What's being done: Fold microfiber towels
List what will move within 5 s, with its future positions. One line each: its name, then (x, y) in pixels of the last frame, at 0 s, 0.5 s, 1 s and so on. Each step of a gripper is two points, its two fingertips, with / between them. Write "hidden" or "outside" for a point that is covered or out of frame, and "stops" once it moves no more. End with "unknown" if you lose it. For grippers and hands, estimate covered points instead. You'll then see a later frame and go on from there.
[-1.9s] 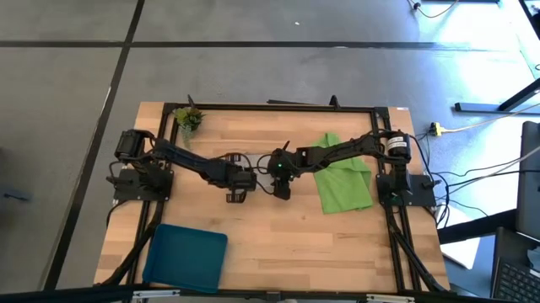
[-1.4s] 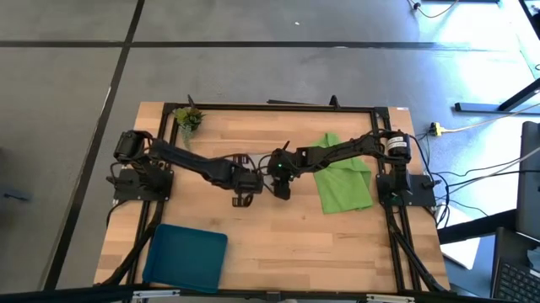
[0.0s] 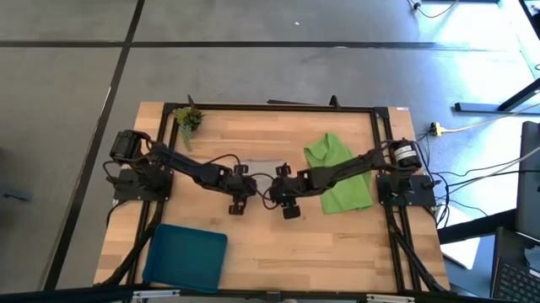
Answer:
gray microfiber towel: (262, 178) (261, 180) (260, 181) (259, 183) (260, 179) (262, 176) (266, 178) (270, 178) (276, 177) (277, 177) (276, 182)
robot's left gripper: (247, 194)/(247, 198) (247, 199)/(246, 202) (247, 198)/(246, 202) (241, 191)/(241, 195) (239, 191)/(238, 195) (243, 193)/(242, 197) (243, 183)/(244, 187) (253, 175)/(253, 179) (260, 168)/(260, 172) (265, 165)/(265, 169) (260, 172)/(260, 176)
robot's right gripper: (276, 198)/(275, 189) (277, 200)/(275, 191) (276, 195)/(276, 194) (275, 202)/(275, 201) (273, 193)/(273, 192) (273, 187)/(273, 187) (274, 189)/(274, 189) (276, 190)/(277, 190) (278, 190)/(278, 189) (278, 190)/(279, 190) (280, 195)/(280, 194)

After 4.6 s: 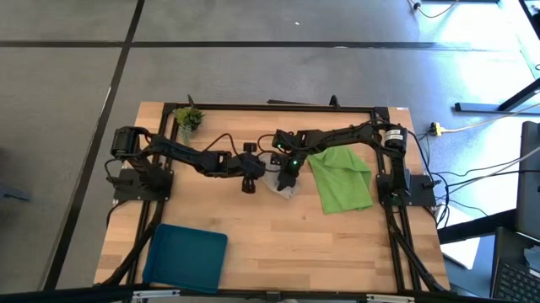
gray microfiber towel: (278, 178) (276, 183) (274, 188) (273, 192) (274, 195) (273, 197) (272, 199) (272, 200) (270, 200) (264, 206) (263, 207)
robot's left gripper: (265, 165)/(265, 169) (259, 173)/(258, 177) (254, 185)/(253, 189) (253, 198)/(252, 202) (253, 198)/(253, 203) (250, 204)/(249, 208) (257, 194)/(257, 198) (259, 191)/(258, 195) (256, 195)/(255, 196) (246, 210)/(246, 210) (250, 211)/(250, 211)
robot's right gripper: (279, 191)/(279, 190) (280, 195)/(280, 195) (280, 202)/(280, 202) (279, 203)/(279, 203) (279, 204)/(279, 204) (276, 206)/(275, 205) stops

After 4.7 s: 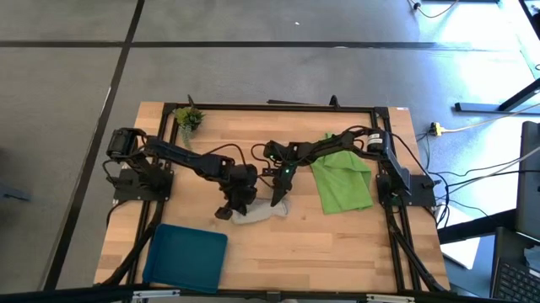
gray microfiber towel: (261, 210) (265, 205) (264, 205) (263, 205) (263, 205) (265, 204) (267, 202) (269, 198) stops
robot's left gripper: (244, 216)/(244, 216) (252, 204)/(252, 204) (252, 200)/(252, 200) (247, 208)/(247, 208) (243, 216)/(243, 216) (249, 203)/(249, 203) (251, 195)/(251, 195) stops
robot's right gripper: (274, 208)/(274, 207) (276, 209)/(277, 209) (277, 209)/(277, 209) (277, 210)/(277, 209) (274, 207)/(274, 207) (274, 209)/(274, 208) (274, 209)/(274, 208) (274, 207)/(275, 206) (279, 199)/(279, 198) (276, 200)/(278, 196) (278, 195)/(279, 189)

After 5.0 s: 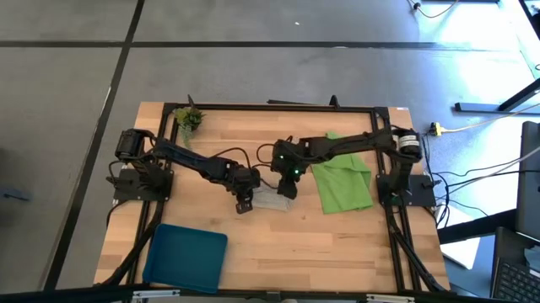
robot's left gripper: (247, 197)/(247, 197) (248, 196)/(248, 196) (248, 197)/(248, 197) (249, 196)/(249, 198) (251, 181)/(252, 184) (252, 193)/(251, 195) (254, 181)/(254, 183) (253, 175)/(253, 177) (254, 187)/(253, 189) (252, 197)/(252, 198) (252, 197)/(252, 198)
robot's right gripper: (278, 195)/(279, 189) (279, 210)/(278, 202) (281, 199)/(282, 191) stops

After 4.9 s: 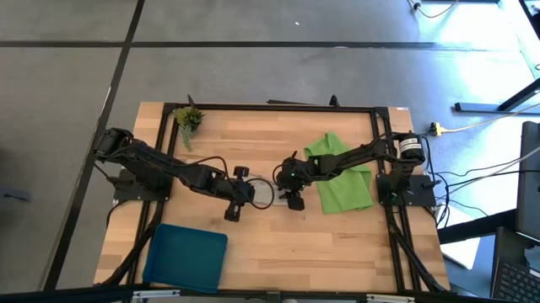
gray microfiber towel: (268, 191) (268, 191) (268, 191) (269, 191) (265, 192) (262, 193) (263, 193) (263, 193) (263, 193) (261, 192) (251, 197)
robot's left gripper: (252, 197)/(252, 198) (252, 196)/(252, 198) (253, 195)/(252, 198) (256, 185)/(254, 206) (261, 181)/(258, 201) (261, 182)/(258, 202) (258, 184)/(257, 198) (257, 192)/(257, 193) (257, 192)/(257, 193) (257, 192)/(257, 193) (250, 191)/(250, 192)

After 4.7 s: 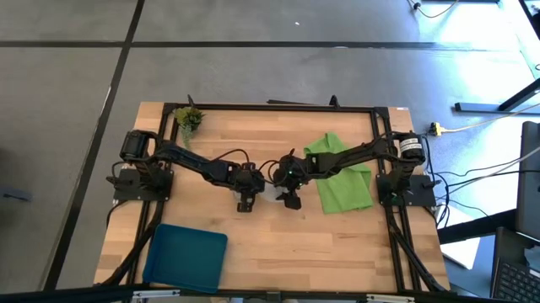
gray microfiber towel: (261, 192) (244, 200) (228, 207) (209, 224) (196, 246) (195, 252) (198, 248) (201, 245) stops
robot's left gripper: (256, 192)/(256, 193) (245, 191)/(245, 192) (225, 197)/(225, 198) (200, 222)/(200, 223) (182, 243)/(181, 244) (185, 247)/(185, 248) (192, 242)/(191, 243) (192, 240)/(191, 243) (192, 237)/(191, 244) stops

